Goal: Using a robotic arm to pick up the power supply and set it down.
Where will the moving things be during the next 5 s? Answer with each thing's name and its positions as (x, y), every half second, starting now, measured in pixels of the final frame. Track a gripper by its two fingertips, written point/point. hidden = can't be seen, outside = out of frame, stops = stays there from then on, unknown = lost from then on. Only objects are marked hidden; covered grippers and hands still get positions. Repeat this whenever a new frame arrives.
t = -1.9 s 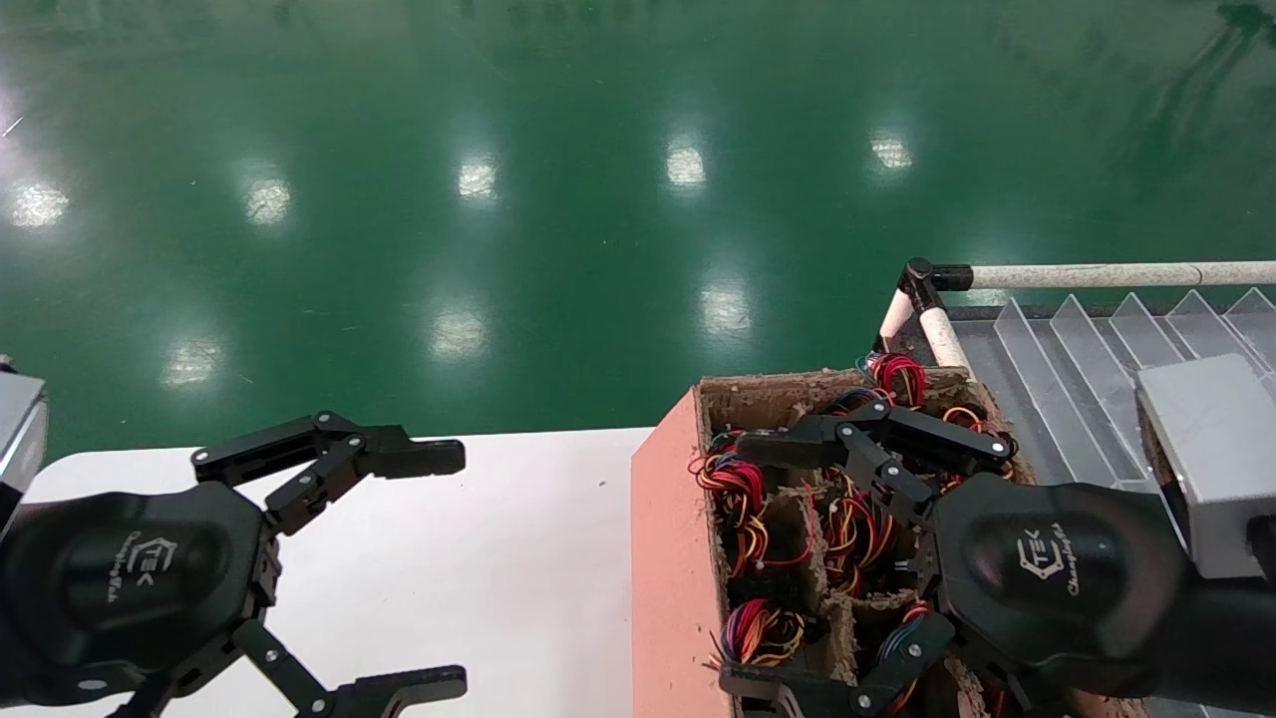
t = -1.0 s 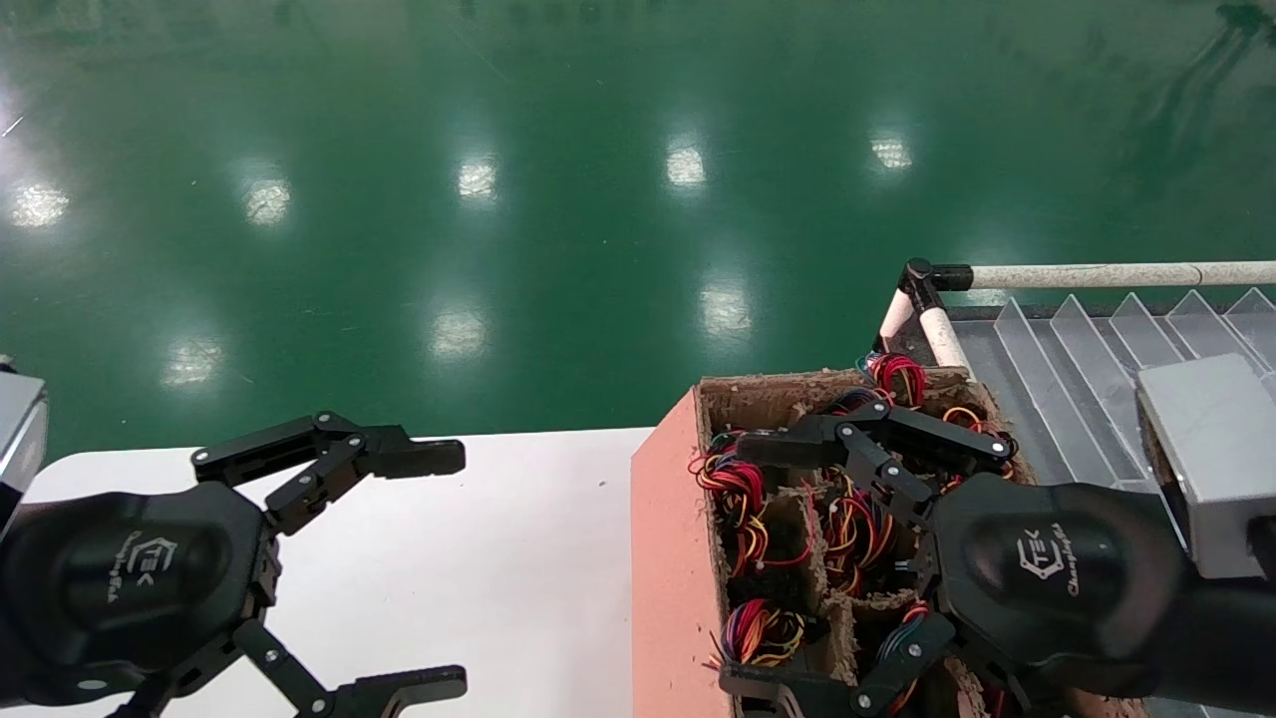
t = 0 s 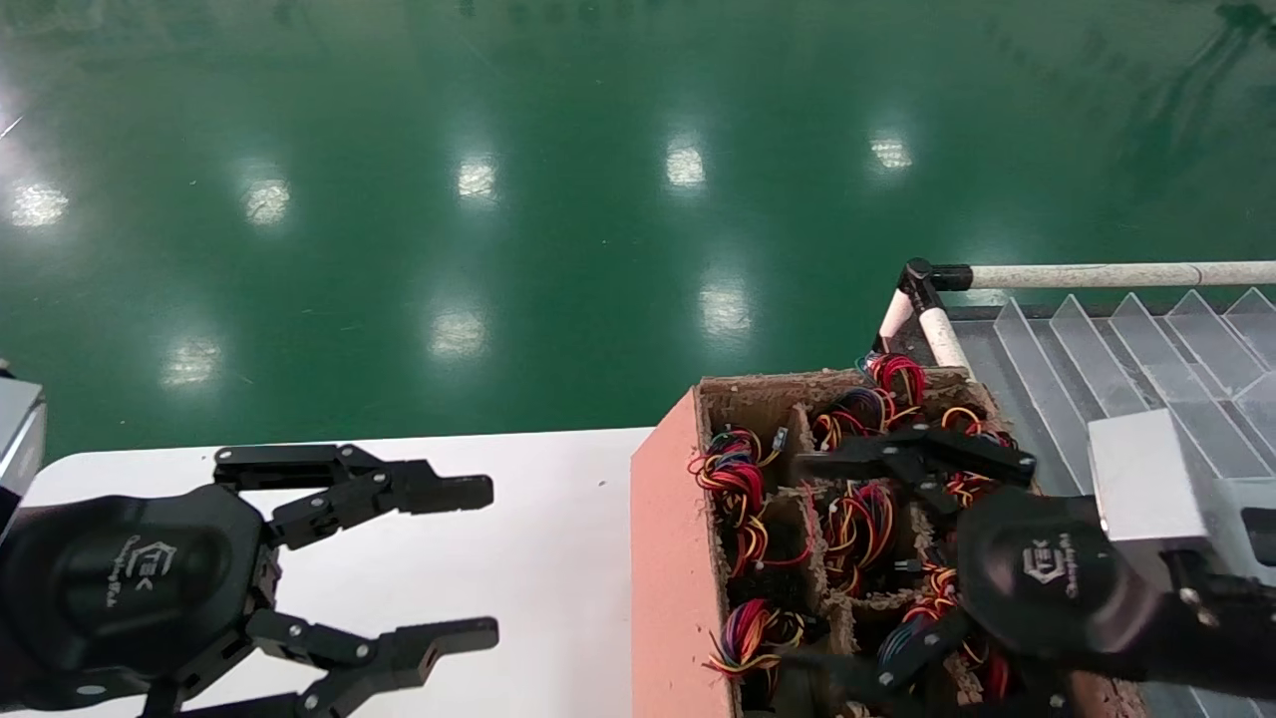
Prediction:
grey power supply with coloured cables: (985, 654) (985, 654) (985, 654) (985, 654) (985, 656) (985, 652) (1009, 598) (1016, 428) (1065, 290) (1077, 266) (1115, 253)
robot's left gripper: (481, 640)/(480, 491) (496, 590)/(495, 530) (499, 565)/(499, 552) stops
robot's right gripper: (822, 633)/(835, 491) (960, 646)/(969, 521) (1027, 674)/(1033, 553) (1012, 656)/(1018, 564) (1018, 630)/(1020, 587) (1022, 602)/(1022, 589) (1054, 466)/(1056, 457) (1213, 230)/(1217, 220) outside (1265, 77)/(1272, 71) (1270, 99)/outside

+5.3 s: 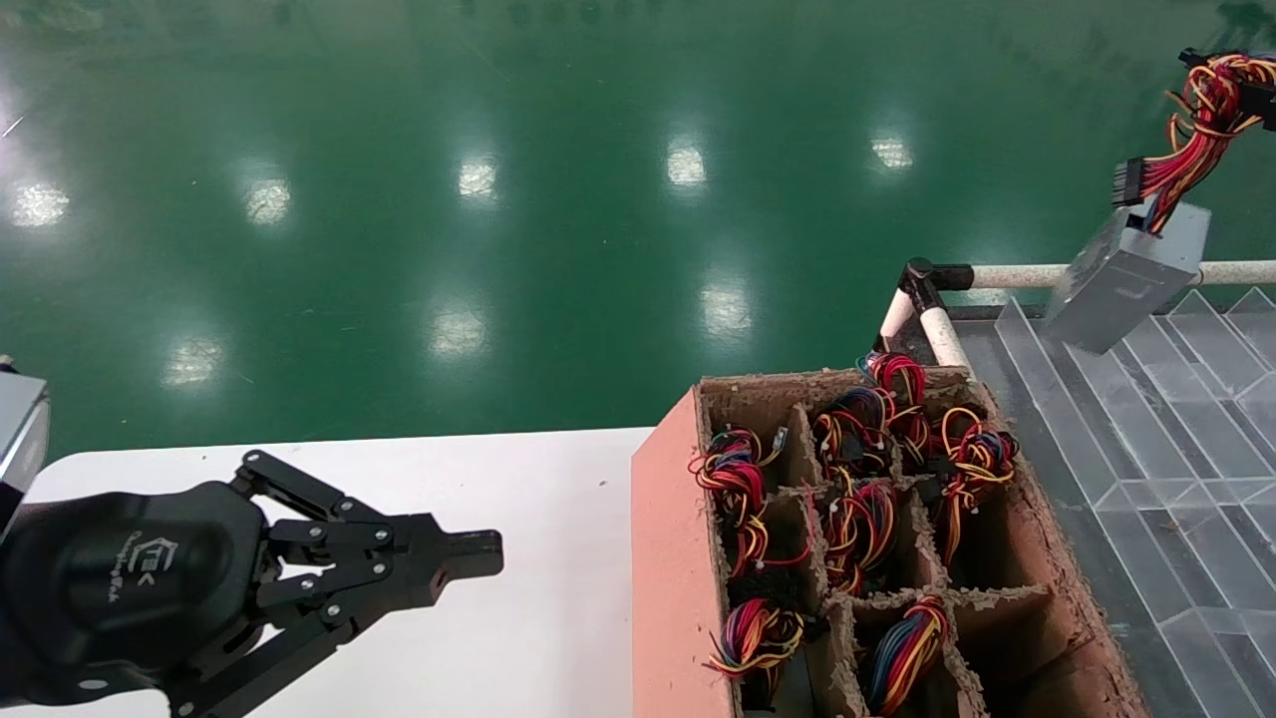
grey power supply with coloured cables: (1144, 243) (1123, 247) (1134, 252) (1133, 261) (1134, 261) (1130, 243) (1138, 258) (1119, 256) (1091, 253) (1083, 262) (1075, 269)
robot's right gripper: (1268, 100)/(1274, 97) (1273, 90)/outside outside outside outside outside outside (1248, 110)/(1255, 106) (1171, 143)/(1176, 139) (1172, 155)/(1179, 150) (1195, 135)/(1220, 119)

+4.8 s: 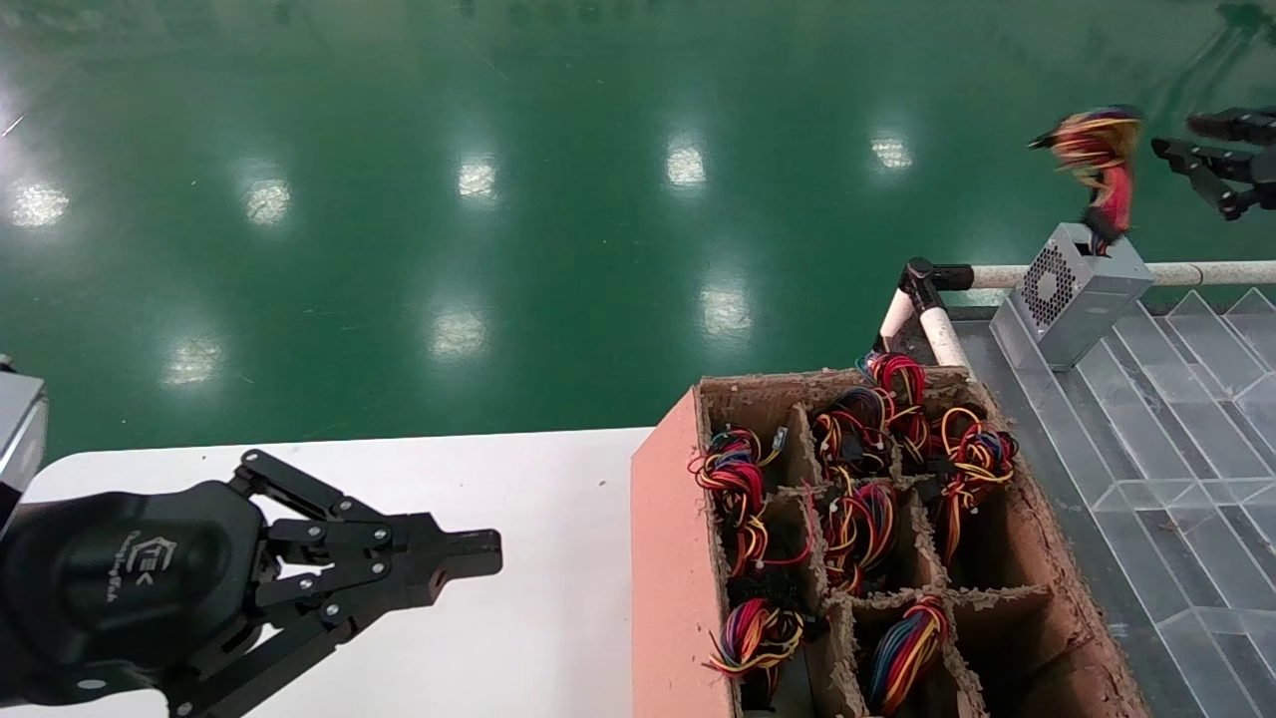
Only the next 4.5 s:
robot's left gripper: (499, 564)/(499, 554) (499, 565)/(499, 554) (499, 565)/(499, 554) (499, 565)/(499, 554) (498, 577)/(498, 542) (490, 619)/(488, 507) (468, 665)/(469, 475) (458, 682)/(461, 465) (457, 683)/(461, 465) unknown
robot's right gripper: (1187, 143)/(1202, 134) (1202, 115)/(1252, 84) (1151, 95)/(1236, 41) (1029, 132)/(1109, 68) (908, 227)/(967, 150) (801, 437)/(832, 319) (758, 706)/(761, 509) (760, 680)/(765, 492) (762, 663)/(768, 481) unknown

